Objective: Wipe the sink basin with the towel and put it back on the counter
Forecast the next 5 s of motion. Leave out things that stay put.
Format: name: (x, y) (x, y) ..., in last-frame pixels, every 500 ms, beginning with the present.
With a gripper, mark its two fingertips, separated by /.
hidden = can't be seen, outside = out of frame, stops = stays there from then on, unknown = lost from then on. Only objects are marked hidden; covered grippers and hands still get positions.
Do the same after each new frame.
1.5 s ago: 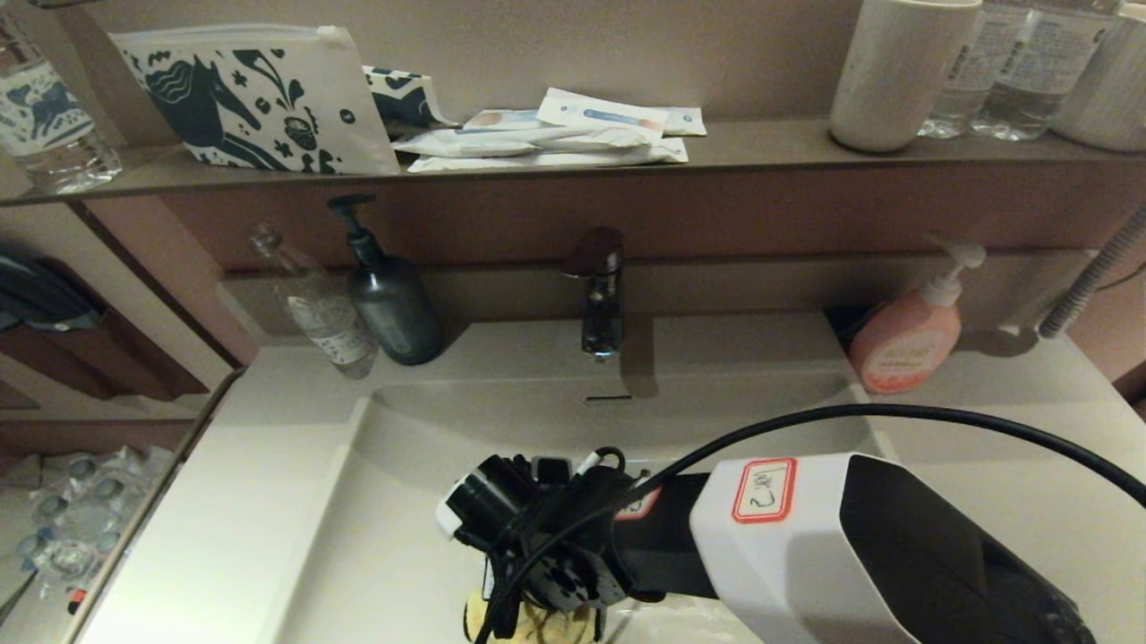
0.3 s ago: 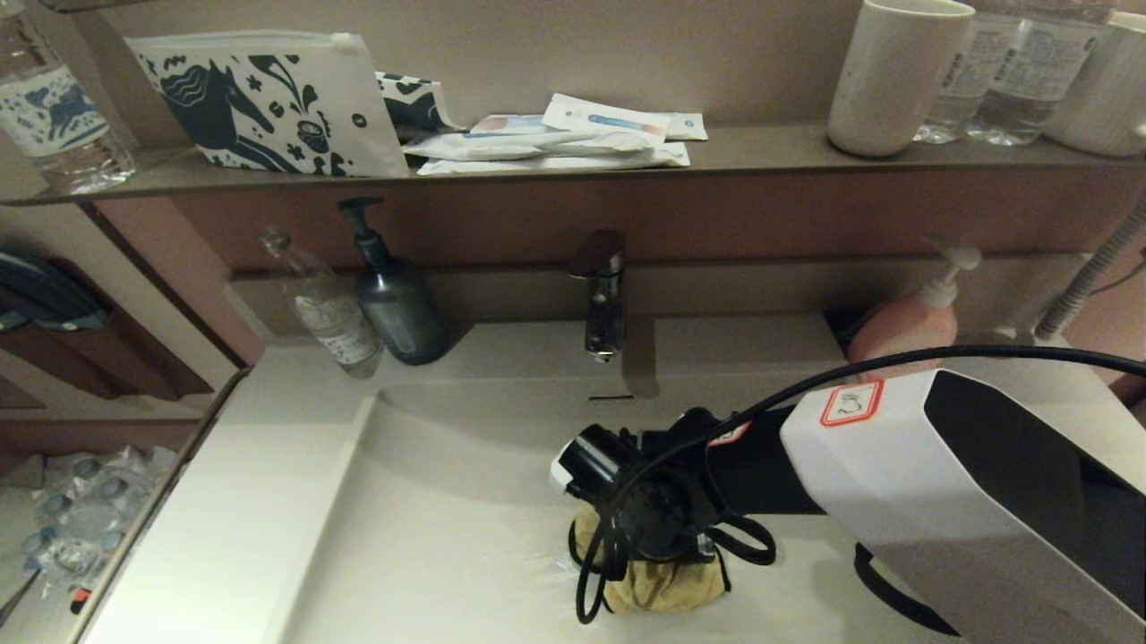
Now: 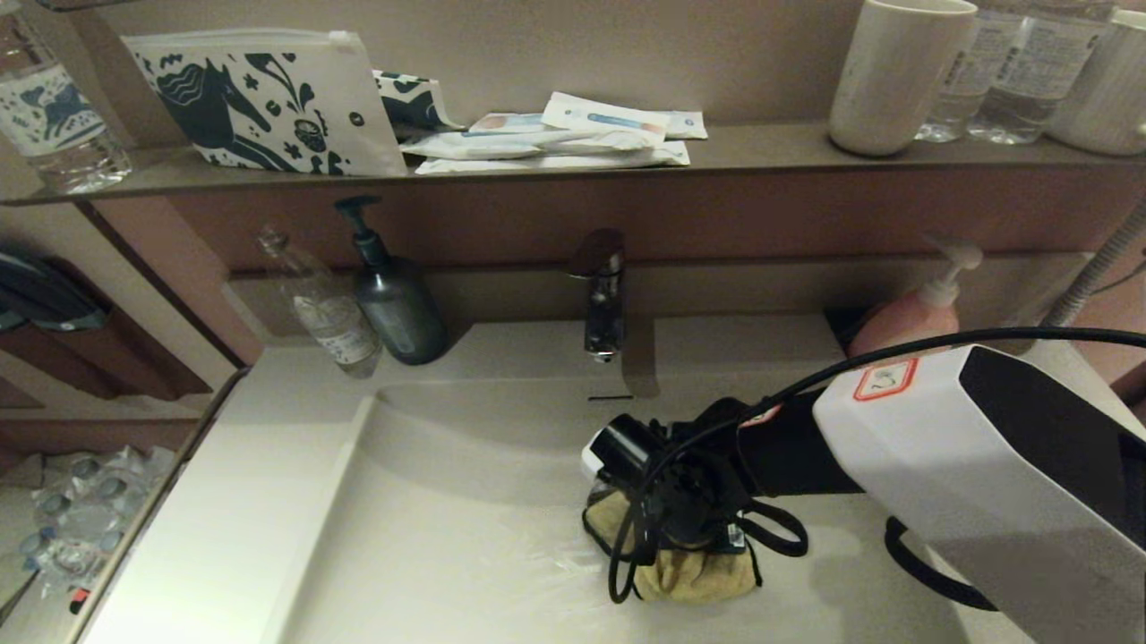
yellow towel: (673, 542) (682, 558) (690, 574) (628, 598) (564, 573) (552, 521) (565, 496) (581, 479) (625, 478) (638, 483) (612, 496)
robot's right gripper: (697, 548)/(701, 549) (726, 540)/(730, 540) (703, 587)/(707, 588) (612, 607)/(616, 607) (542, 551)/(546, 550) (544, 501)/(547, 501) (576, 483)/(580, 482) (612, 478)/(615, 477) (658, 486)/(661, 486) (675, 483)/(678, 483) (642, 478)/(646, 478)

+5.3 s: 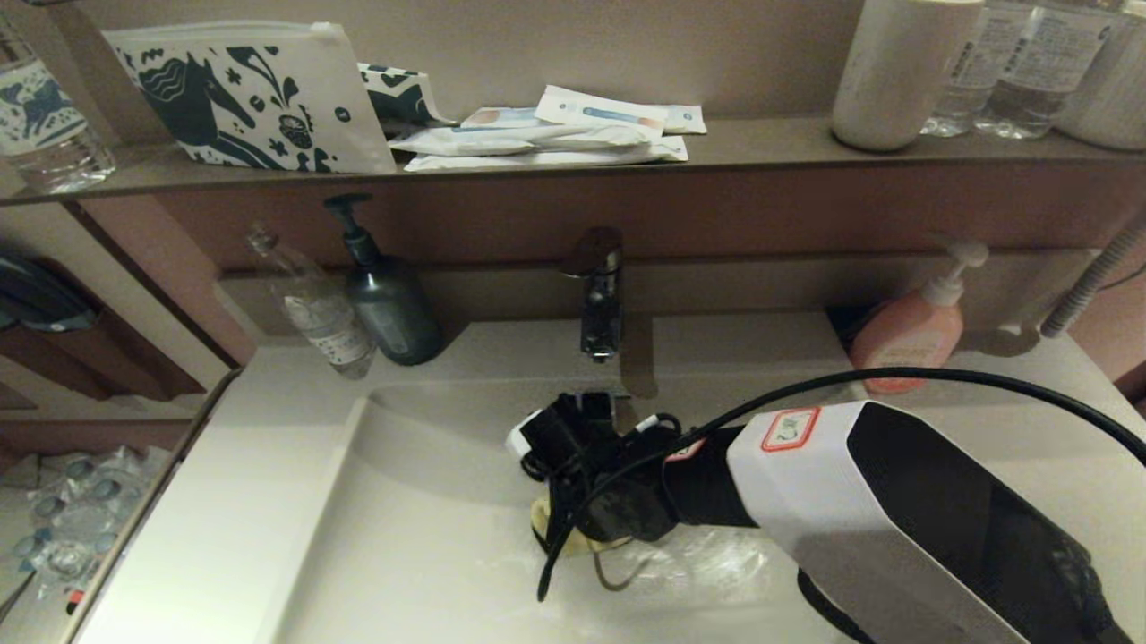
yellow towel: (593, 504) (562, 525) (554, 519) (558, 501) (586, 482) (630, 480) (674, 481) (717, 484) (731, 493) (739, 523) (747, 566)
robot's right gripper: (576, 488)/(580, 488) (512, 493)/(516, 493) (511, 475)/(515, 475) (551, 459)/(555, 458) (600, 457)/(604, 456) (646, 455)/(650, 454) (686, 456)/(690, 456) (733, 466)/(737, 466) (743, 473)/(746, 473) (759, 543)/(763, 543) (764, 587)/(769, 586)

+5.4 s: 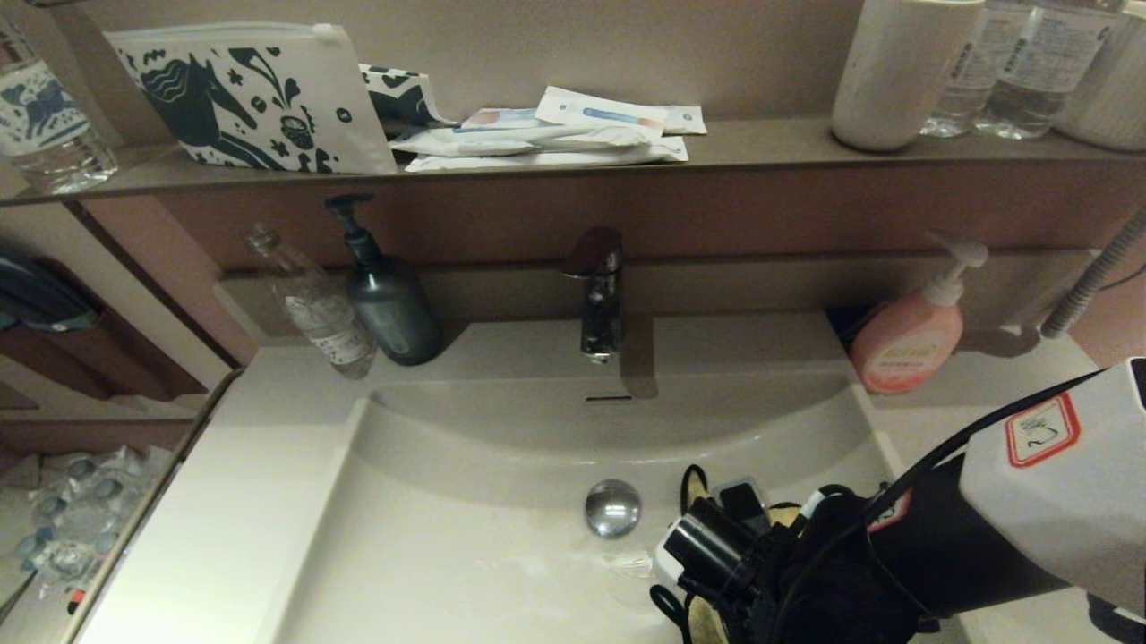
yellow towel: (748, 583) (735, 560) (721, 529) (707, 498) (670, 487) (628, 482) (583, 509) (556, 532) (590, 550) (690, 564) (746, 452)
robot's right gripper: (758, 590)/(763, 588) (748, 559)/(752, 558) (751, 525)/(755, 524) (722, 480)/(726, 480) (651, 471)/(655, 471) (591, 480)/(594, 480) (529, 509)/(533, 508) (521, 518)/(525, 517) (579, 533)/(583, 532) (695, 510)/(700, 509) (764, 392)/(769, 392)

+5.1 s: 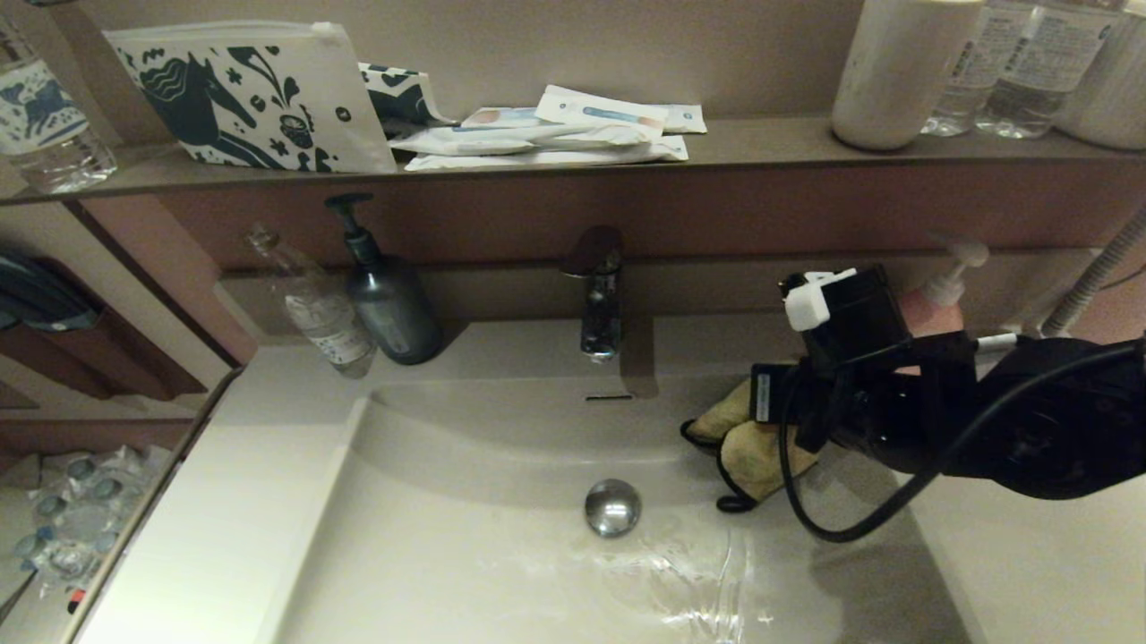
yellow towel: (754, 437) (729, 398) (741, 395) (756, 394) (791, 392) (757, 403) (727, 410) (763, 407) (777, 416) (772, 433) (766, 450)
robot's right gripper: (761, 378)/(766, 379) (702, 322)/(706, 322) (665, 338)/(669, 338) (722, 362)/(725, 363) (776, 368)/(780, 368) (717, 381)/(721, 381) (679, 382)/(683, 382) (748, 374)/(752, 374) (732, 378)/(736, 378) (683, 401)/(687, 400) (748, 387)/(753, 387)

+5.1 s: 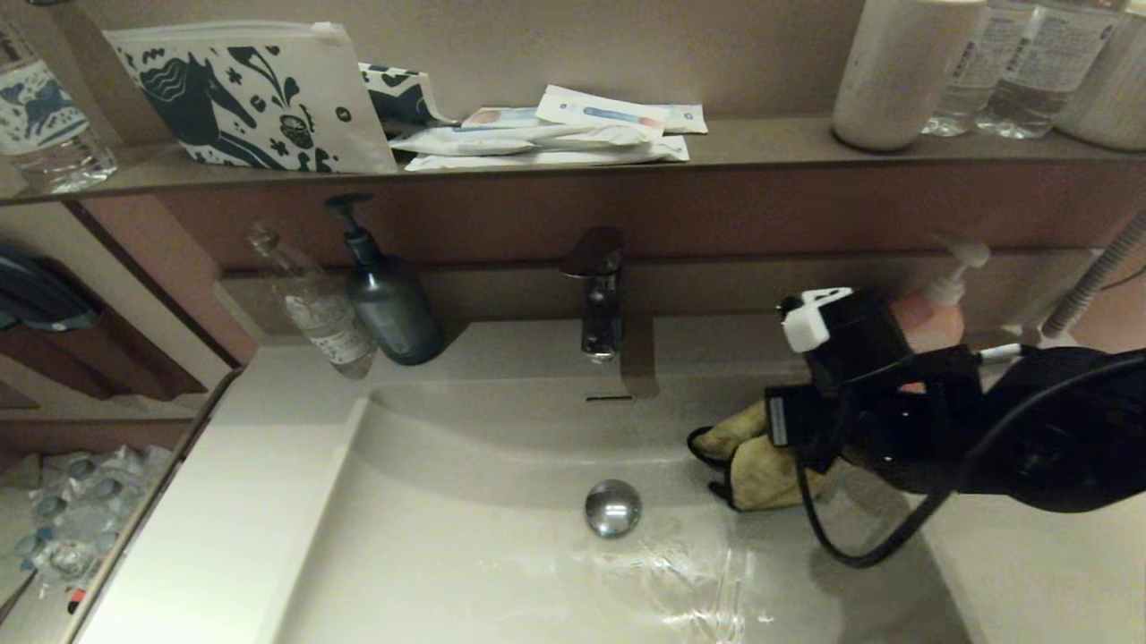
yellow towel: (765, 454) (957, 500) (1019, 517) (1046, 521) (1051, 540) (1025, 555) (999, 546) (966, 513) (944, 471) (949, 449) (1009, 489)
robot's right gripper: (784, 393)/(789, 393) (980, 422)/(987, 422) (1058, 495)/(1065, 496) (1109, 478)/(1116, 478) (1061, 454)/(1067, 454) (998, 556)/(1004, 557) (954, 574)/(959, 575) (921, 571)/(925, 572) (910, 518)/(913, 519) (917, 484)/(921, 485) (957, 547)/(962, 547)

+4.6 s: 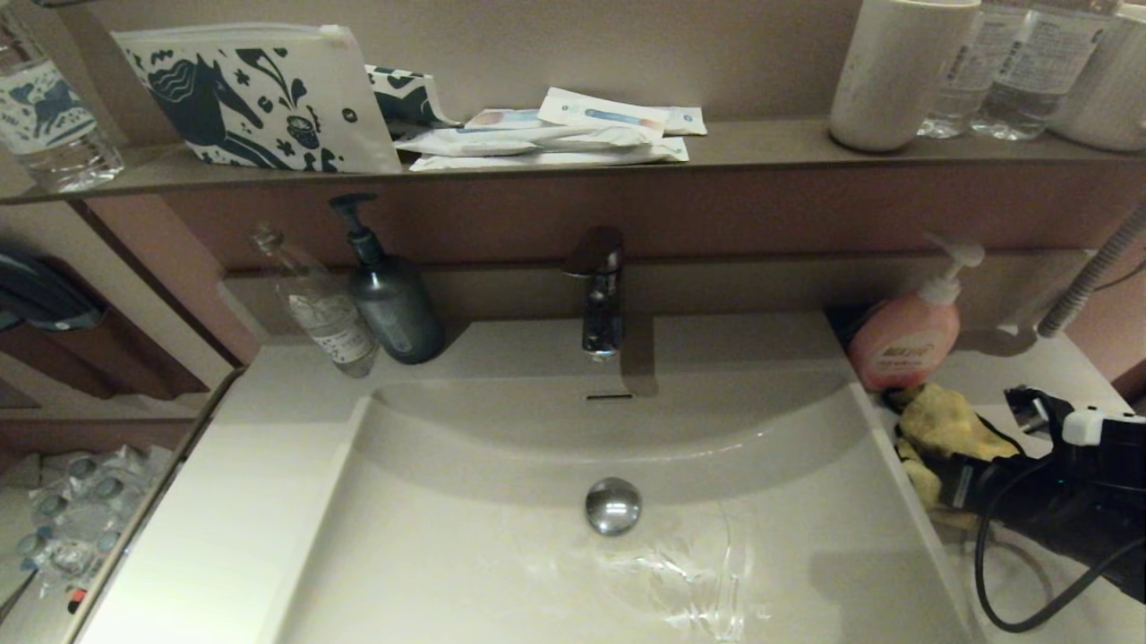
yellow towel: (951, 445) (1024, 500) (1076, 511) (1053, 440) (971, 443) (1038, 489) (1055, 498) (1072, 507) (1078, 510) (1051, 497) (1024, 484)
robot's right gripper: (919, 486)/(923, 487) (981, 565)/(985, 565) (1083, 543)/(1088, 543) (1024, 471)/(1029, 472) (940, 463)/(944, 463) (1081, 491)/(1087, 491) (1129, 442)/(1136, 442) (1116, 418)/outside outside (1117, 419)/outside (1138, 422)/outside

